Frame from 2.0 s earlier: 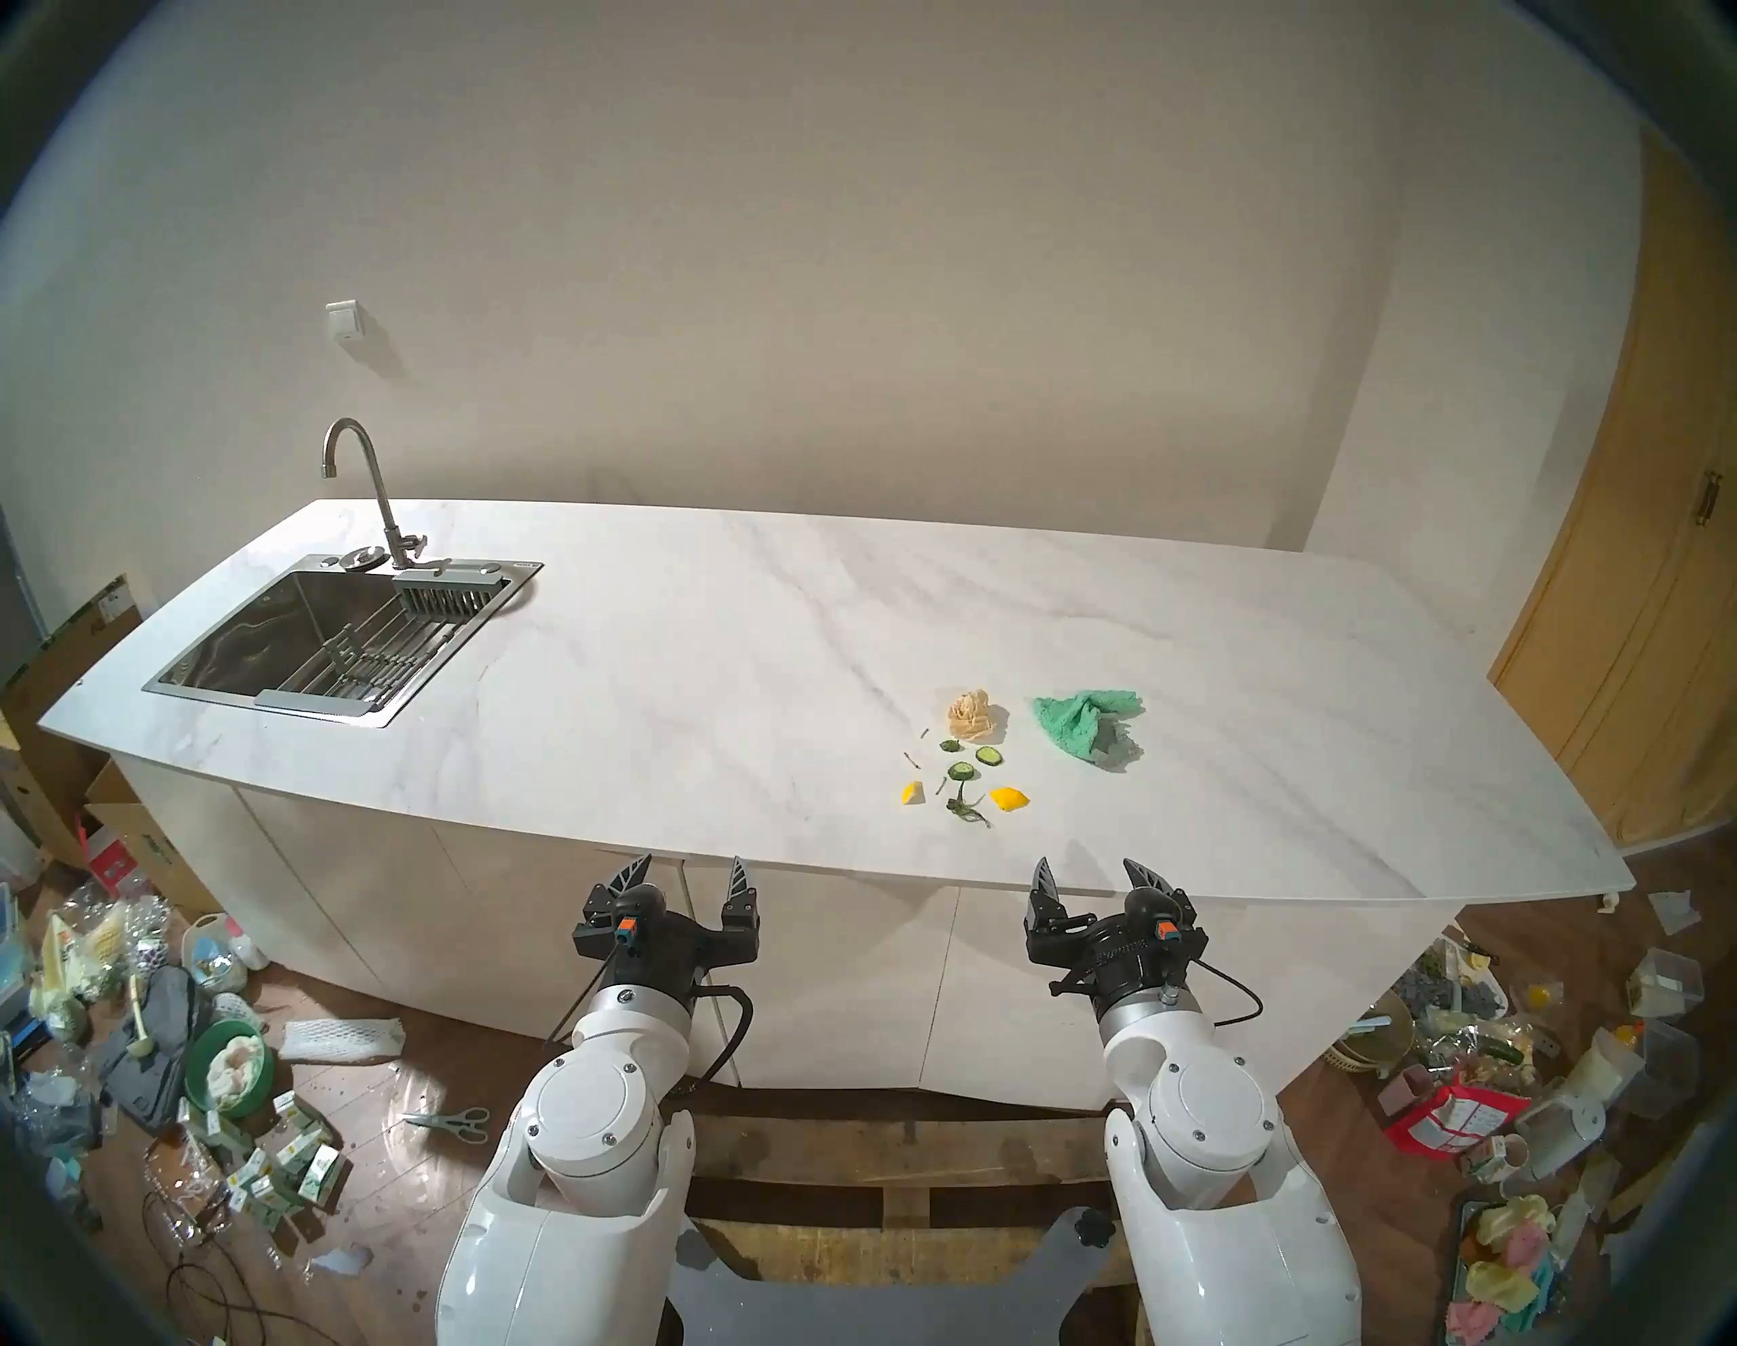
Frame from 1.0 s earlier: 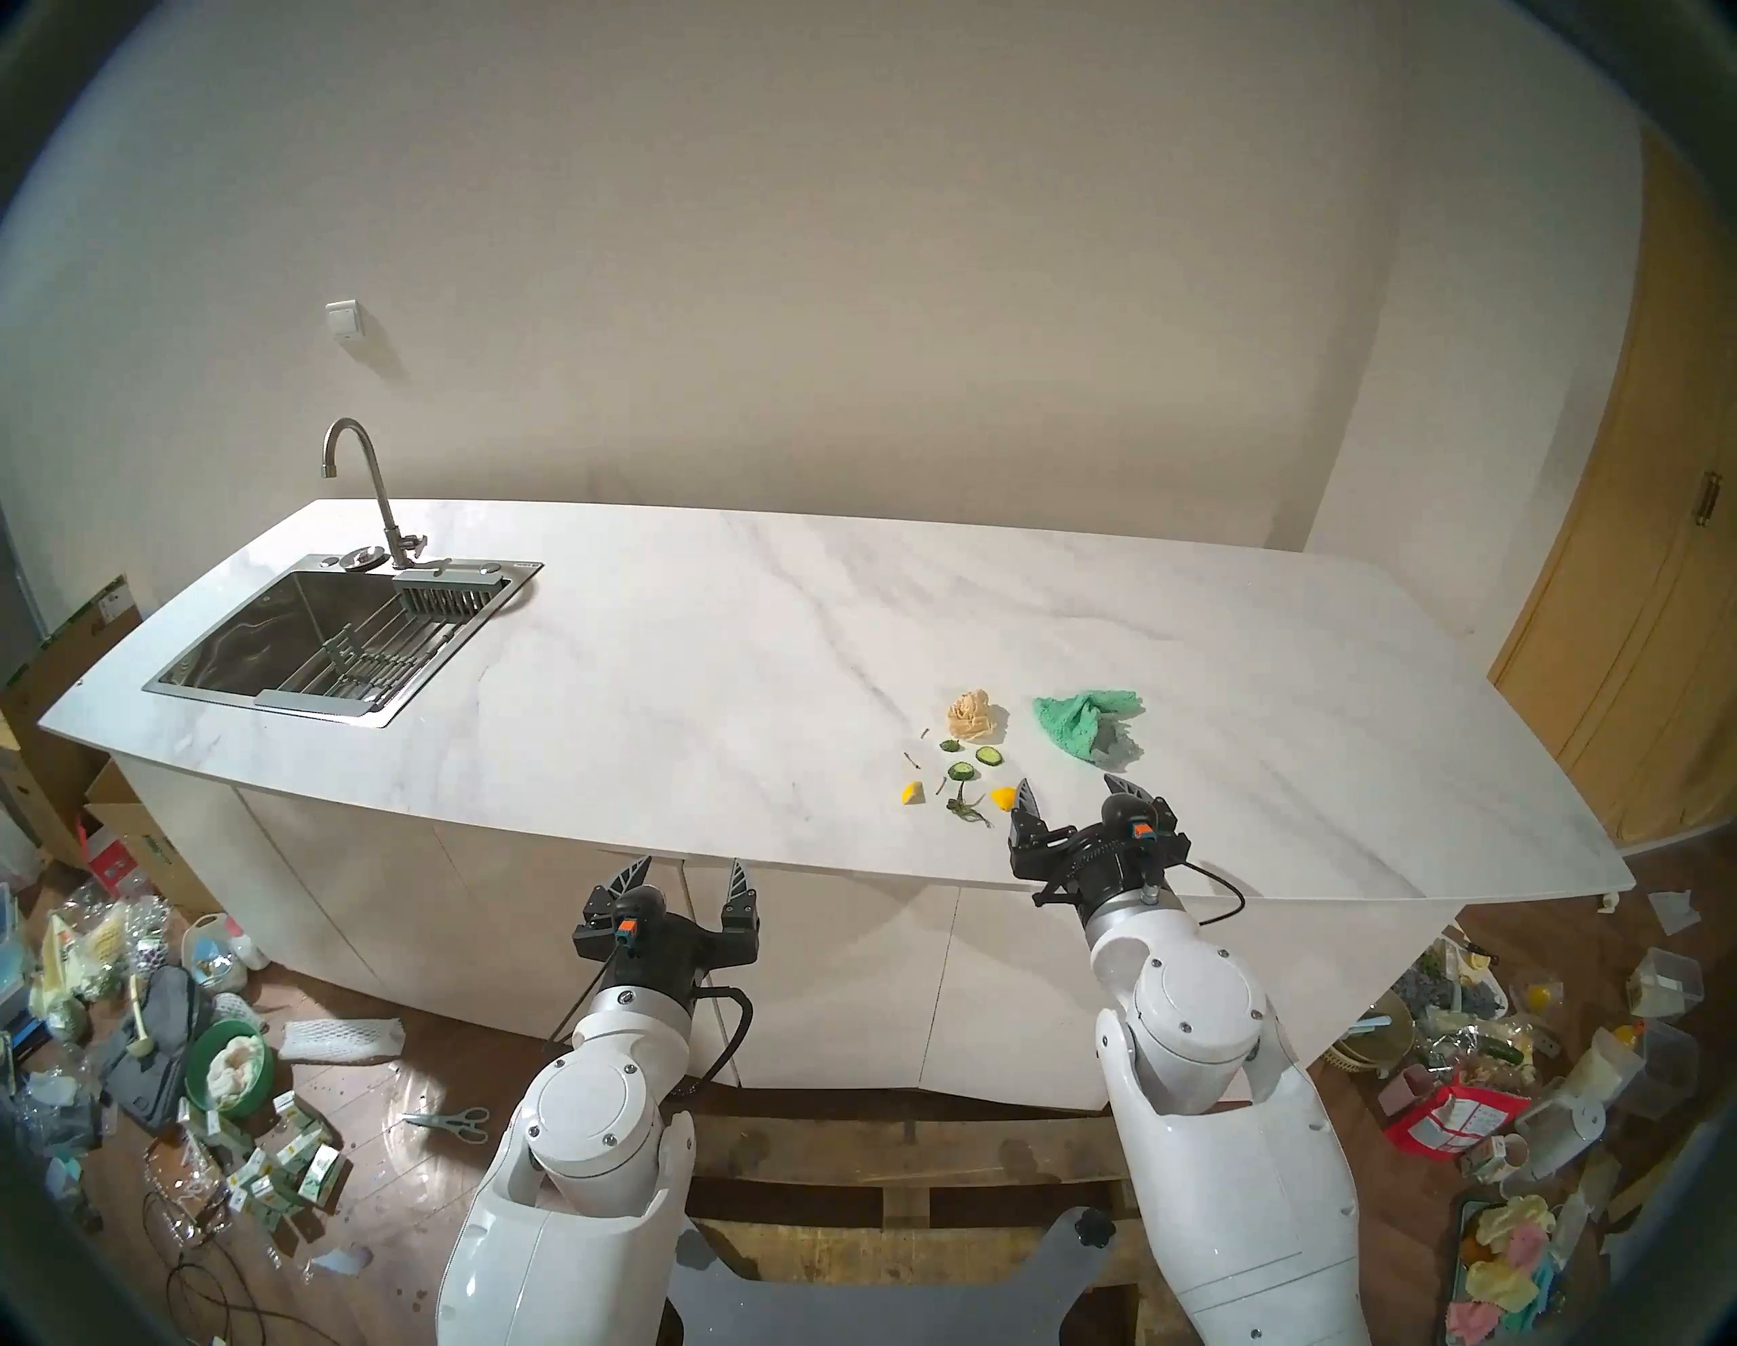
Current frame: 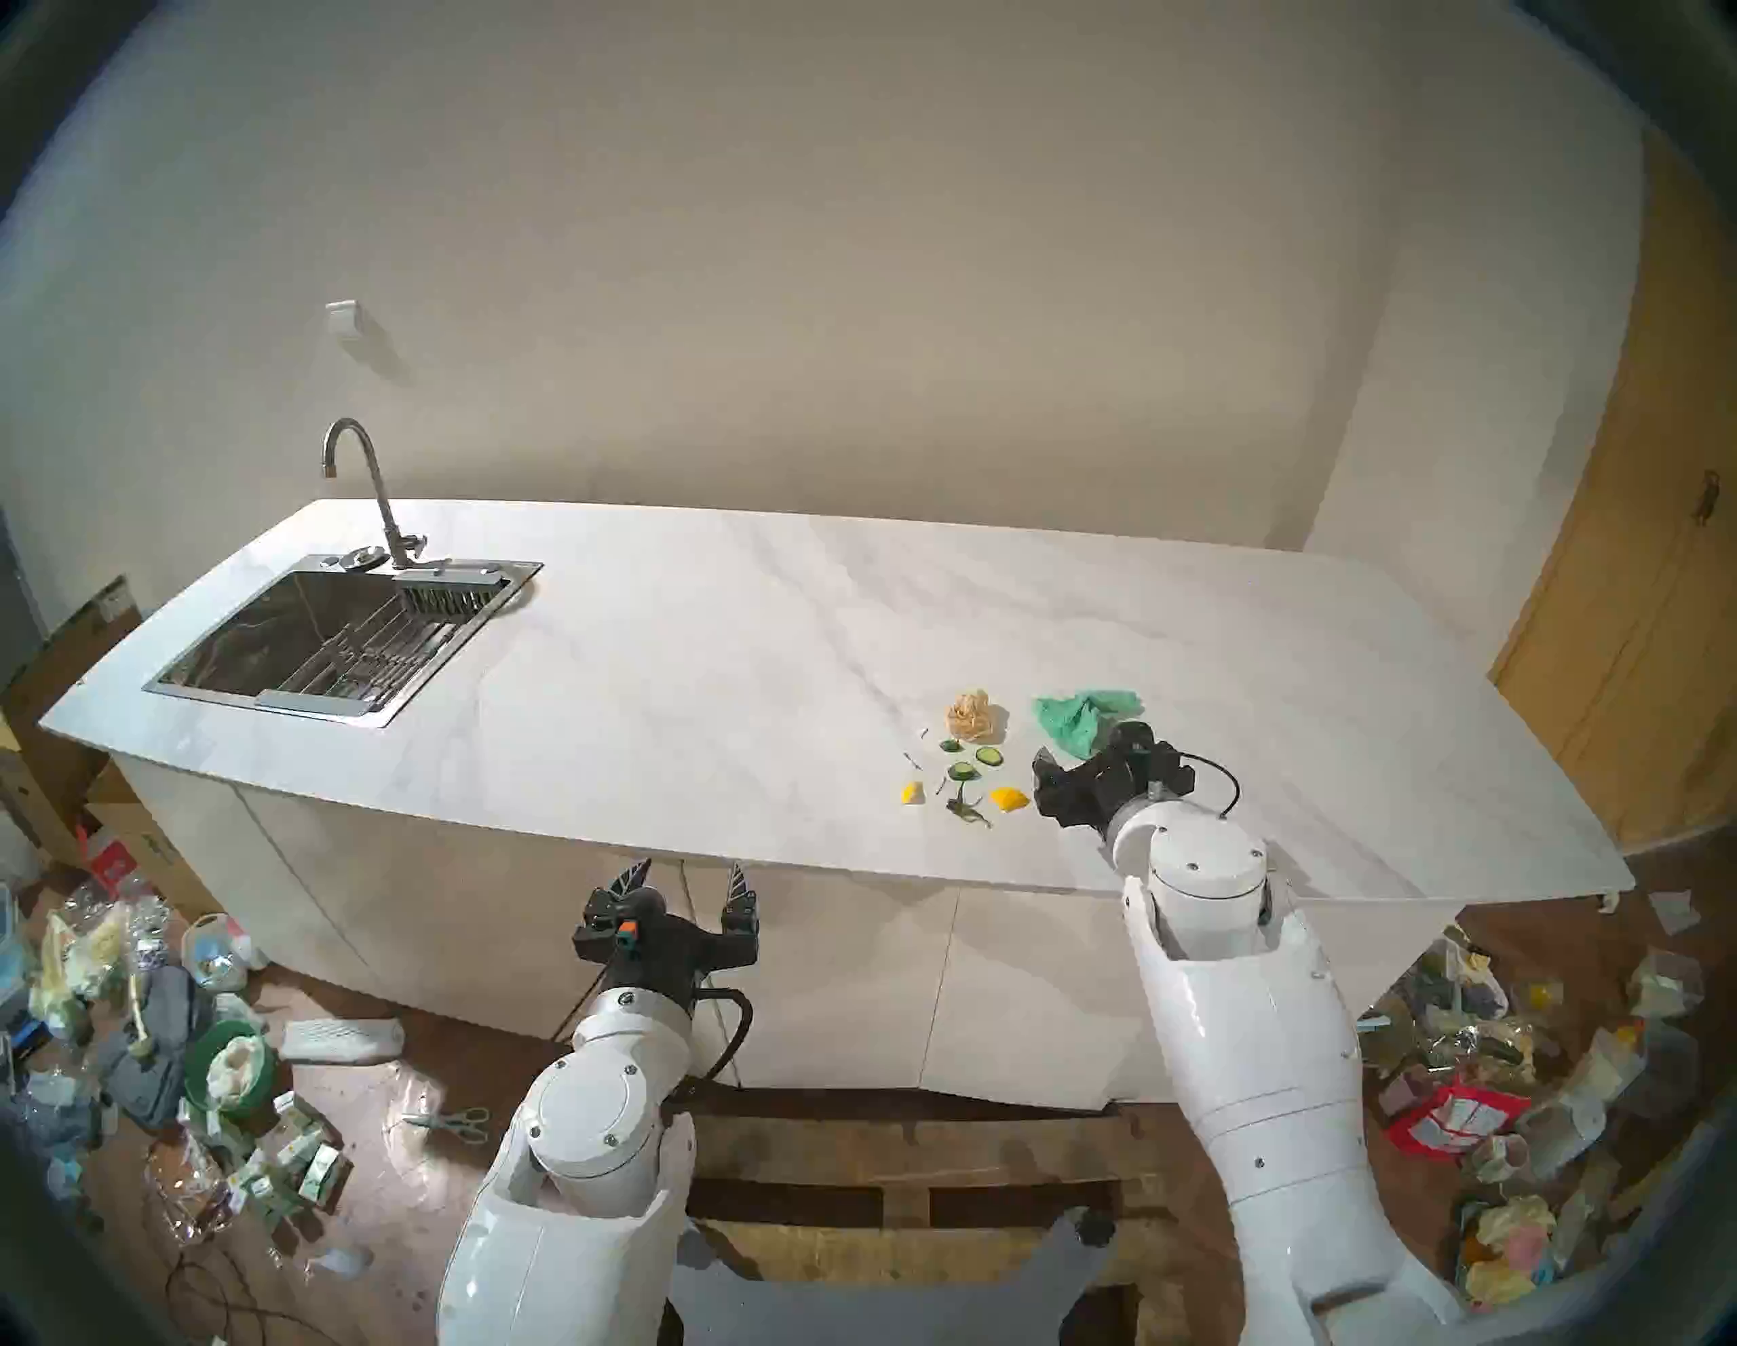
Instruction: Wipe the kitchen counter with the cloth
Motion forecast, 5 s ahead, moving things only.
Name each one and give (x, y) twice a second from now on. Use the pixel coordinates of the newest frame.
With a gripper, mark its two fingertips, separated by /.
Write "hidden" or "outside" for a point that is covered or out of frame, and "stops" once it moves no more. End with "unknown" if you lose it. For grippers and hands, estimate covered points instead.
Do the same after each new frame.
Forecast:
green cloth: (1086, 722) (1086, 722) (1086, 722) (1086, 722) (1085, 721) (1084, 716) (1083, 710) (1075, 714) (1061, 725) (1039, 727) (999, 730)
robot's right gripper: (1110, 748)/(1041, 759) (1114, 739)/(1048, 750) (1112, 741)/(1048, 752) (1116, 741)/(1055, 750) (1116, 743)/(1058, 749) (1082, 732)/(1080, 732) (1083, 718)/(1081, 719) (1082, 719)/(1080, 721) (1071, 743)/(1069, 745) (1044, 753)/(1043, 756) (1011, 757)/(1010, 759)

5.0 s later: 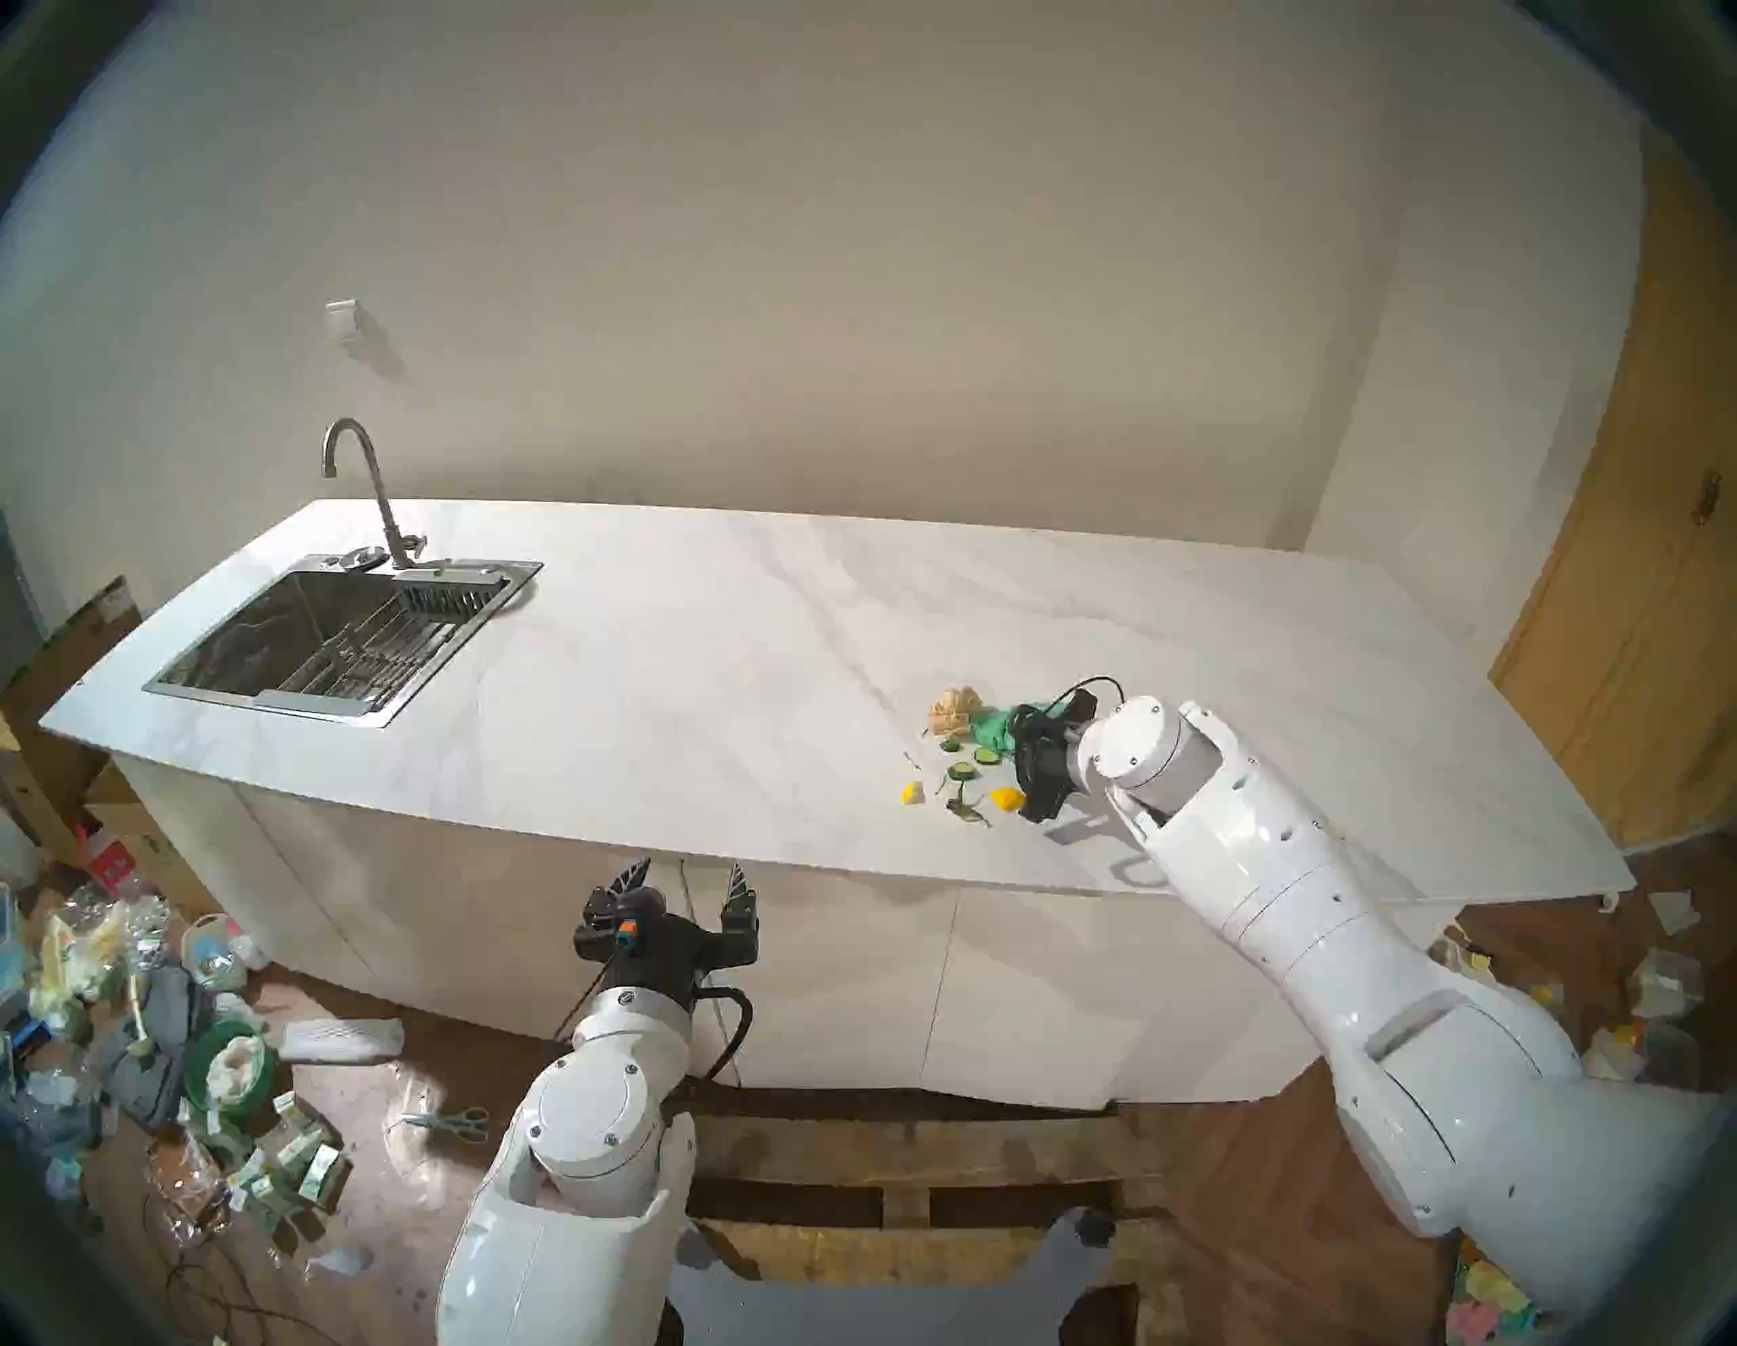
green cloth: (999, 730) (936, 741) (880, 733) (880, 715) (915, 679) (971, 683) (1027, 699) (1085, 759) (1090, 784) (1068, 775) (1061, 779)
crumpled beige scrap: (955, 714) (909, 708) (863, 710) stops
light cucumber slice: (985, 754) (928, 768) (874, 777) stops
dark cucumber slice: (961, 771) hidden hidden hidden (912, 792) stops
small green cucumber bit: (950, 744) (907, 746) (847, 748) stops
robot's right gripper: (1011, 757)/(1010, 759) (938, 764)/(937, 766) (870, 767)/(869, 770) (884, 734)/(882, 736) (915, 684)/(915, 686) (965, 659)/(964, 661) (1040, 701)/(1039, 704) (1114, 753)/(1114, 755) (1105, 817)/(1106, 819) (1059, 801)/(1060, 804) (1073, 812)/(1073, 815)

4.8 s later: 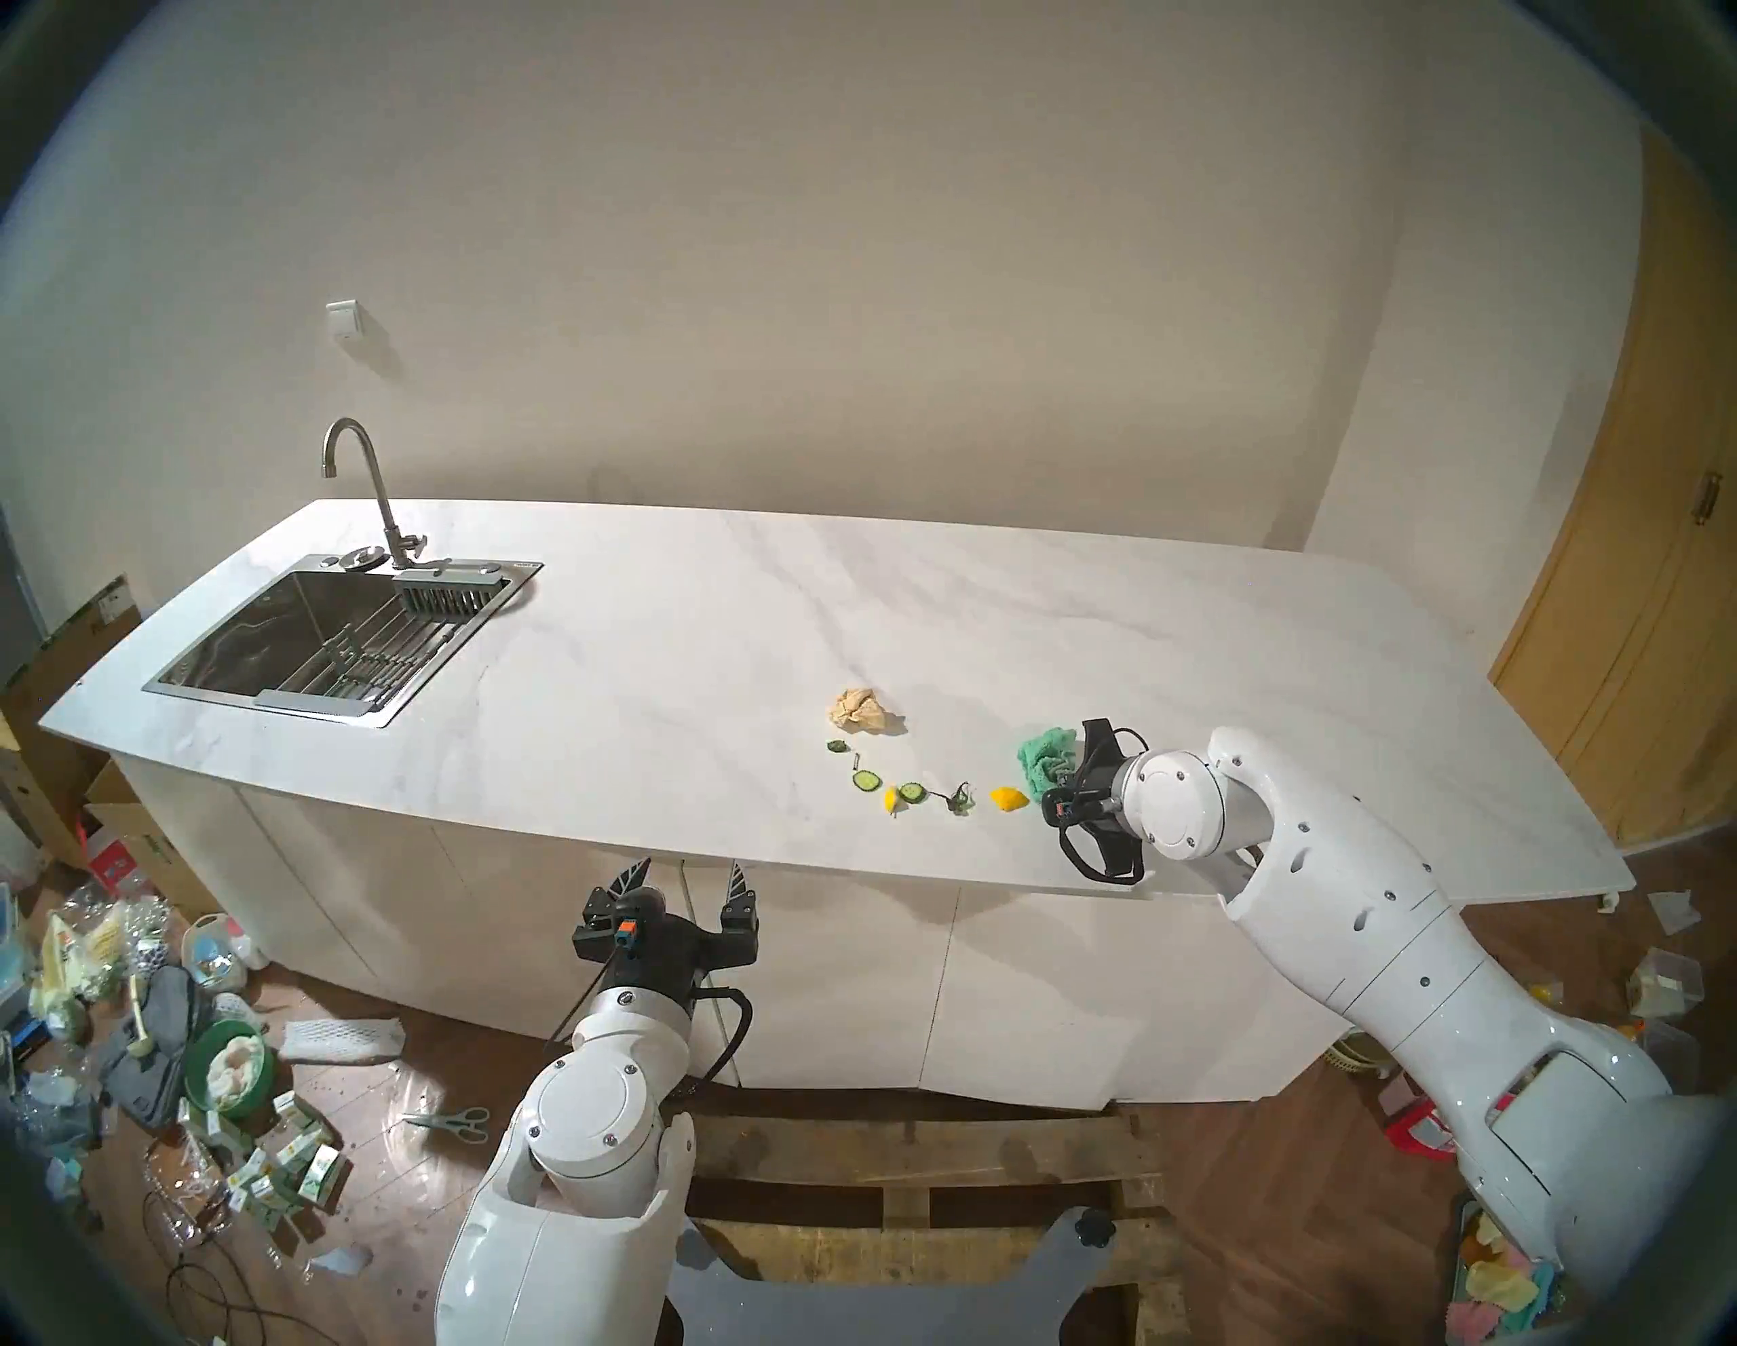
green cloth: (1053, 765) (1073, 799) (1050, 797) (1016, 786) (960, 778) (912, 759) (927, 735) (982, 739) (1009, 750) stops
large orange peel piece: (1010, 798) (1010, 798) (995, 798) (975, 798) (923, 790) (882, 772) stops
small orange peel piece: (893, 801) (893, 801) (893, 801) (893, 801) (880, 801) hidden (852, 801) stops
dark cucumber slice: (912, 792) (912, 792) (912, 792) (912, 792) (894, 788) (867, 778) stops
green vegetable stem scrap: (958, 801) (958, 801) (956, 801) (953, 801) (909, 803) hidden (868, 790) stops
robot's right gripper: (1055, 801)/(1056, 804) (1089, 834)/(1089, 836) (1067, 839)/(1067, 842) (1011, 829)/(1011, 831) (946, 827)/(946, 830) (891, 803)/(891, 806) (930, 781)/(929, 784) (1021, 778)/(1021, 781) (1057, 757)/(1056, 759) (1072, 749)/(1071, 751) (1062, 732)/(1060, 734)

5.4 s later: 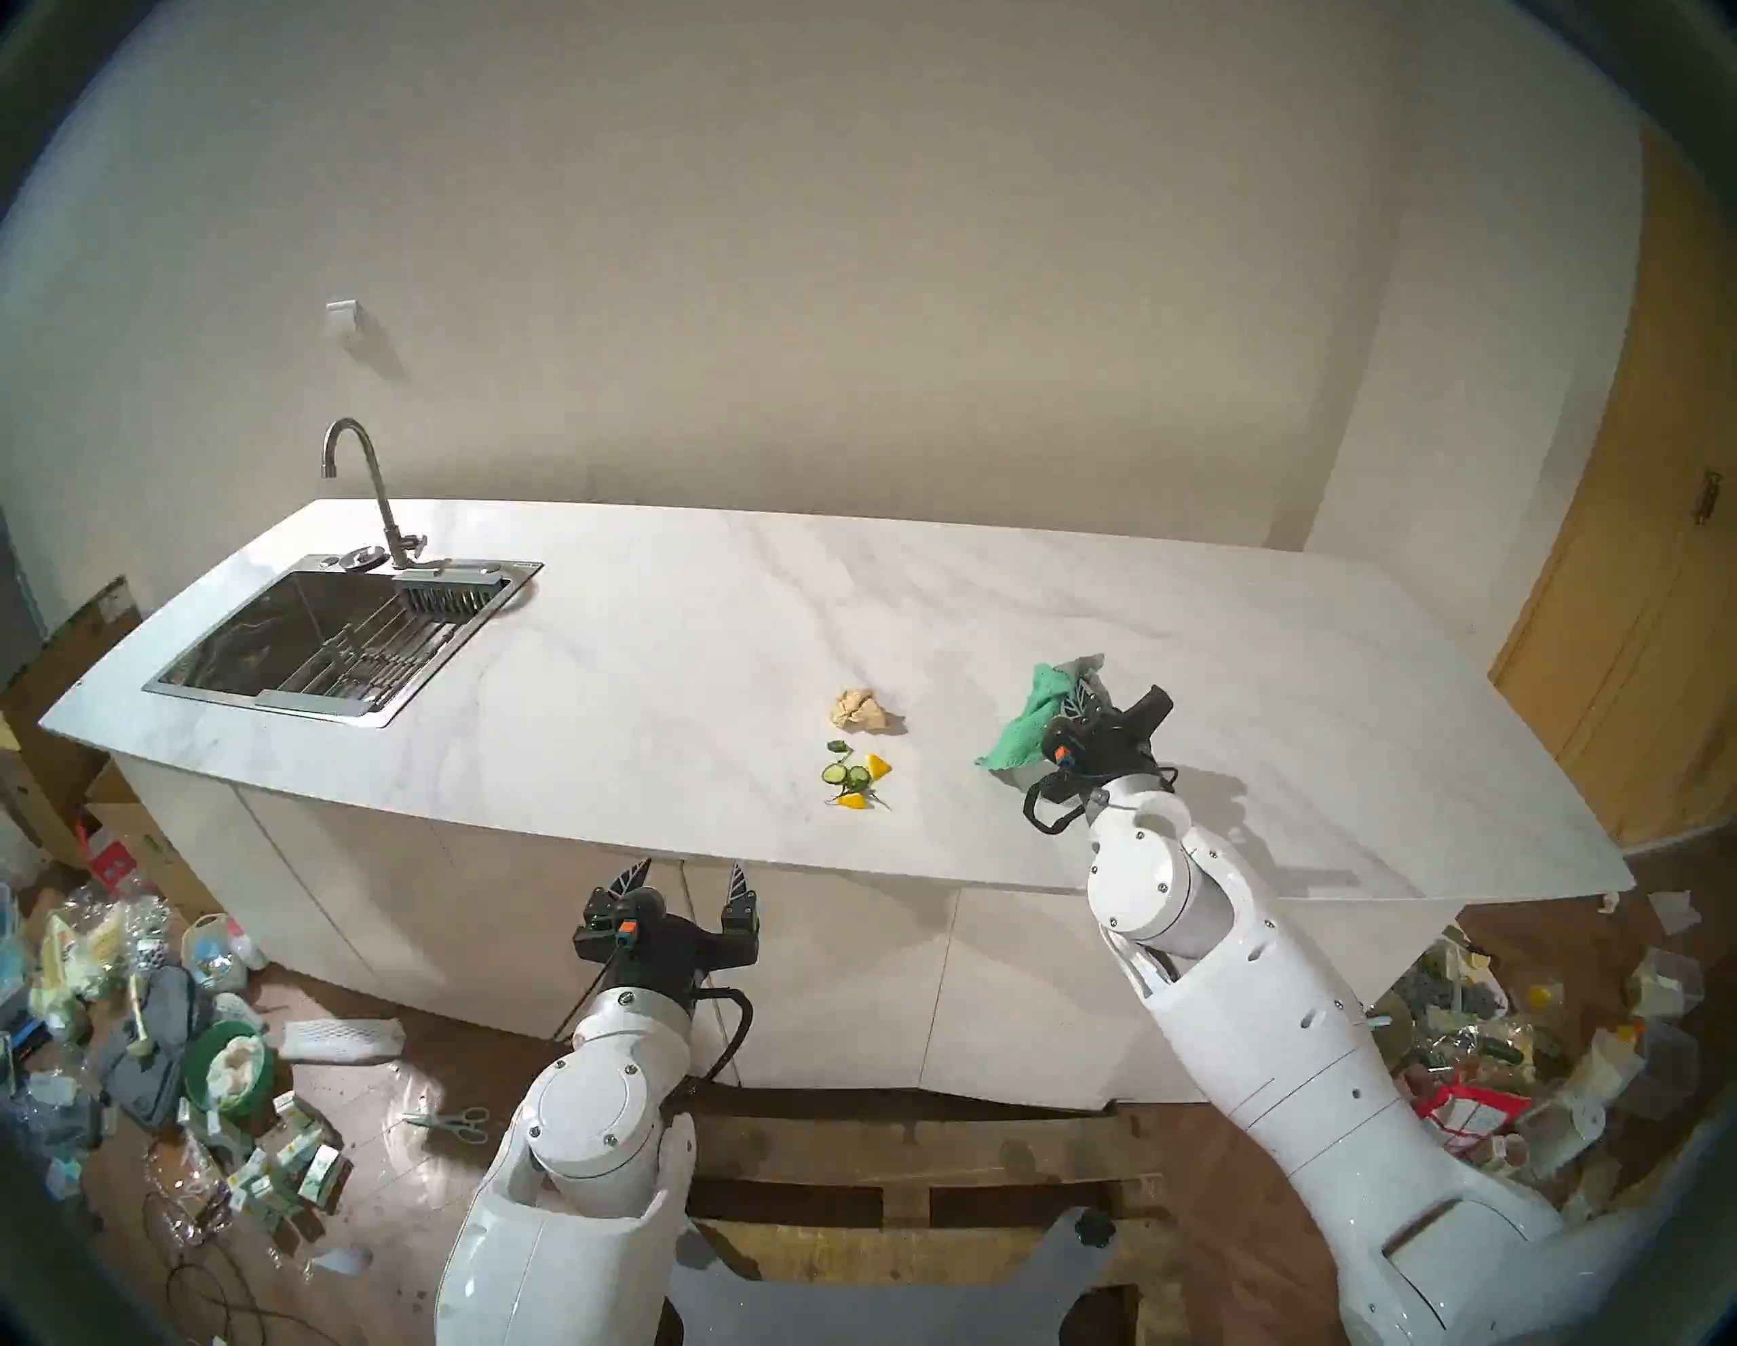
green cloth: (1034, 719) (1053, 731) (1071, 744) (1071, 765) (1097, 786) (1119, 797) (1121, 797) (1108, 809) (1091, 820) stops
robot's right gripper: (1070, 689)/(1068, 691) (1088, 656)/(1085, 658) (1108, 708)/(1106, 710) (1115, 701)/(1080, 763) (1182, 708)/(1161, 777) (1193, 760)/(1179, 832) (1202, 714)/(1174, 779) (1155, 743)/(1128, 802) (1161, 701)/(1129, 747) (1166, 678)/(1117, 700) (1244, 652)/(1184, 661)

